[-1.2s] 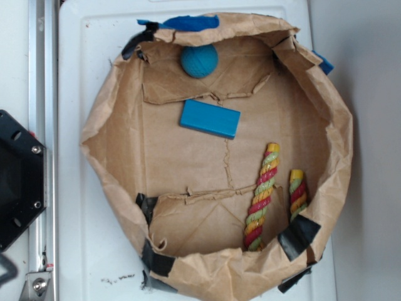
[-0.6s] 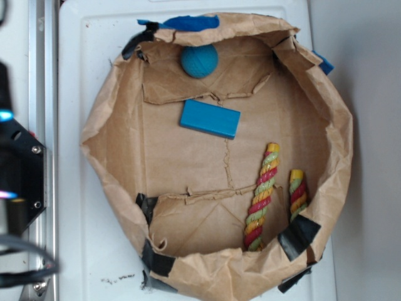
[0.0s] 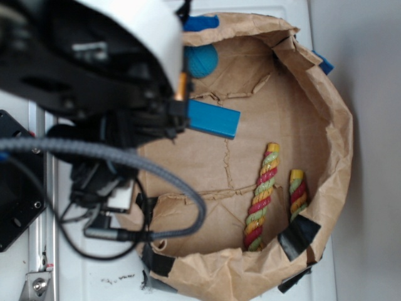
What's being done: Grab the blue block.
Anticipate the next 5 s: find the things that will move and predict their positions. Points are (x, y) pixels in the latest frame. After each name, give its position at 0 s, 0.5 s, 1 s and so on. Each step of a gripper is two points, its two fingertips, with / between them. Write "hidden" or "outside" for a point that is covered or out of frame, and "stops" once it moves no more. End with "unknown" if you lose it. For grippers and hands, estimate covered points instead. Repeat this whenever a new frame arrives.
robot's right gripper: (147, 109)/(128, 197) (177, 97)/(150, 177) (191, 99)/(167, 174) (210, 107)/(186, 166) (224, 126)/(199, 176) (226, 133)/(197, 181) (224, 115)/(199, 162) (229, 111)/(205, 156) (233, 116)/(214, 156) (231, 118)/(214, 154) (223, 108)/(209, 151)

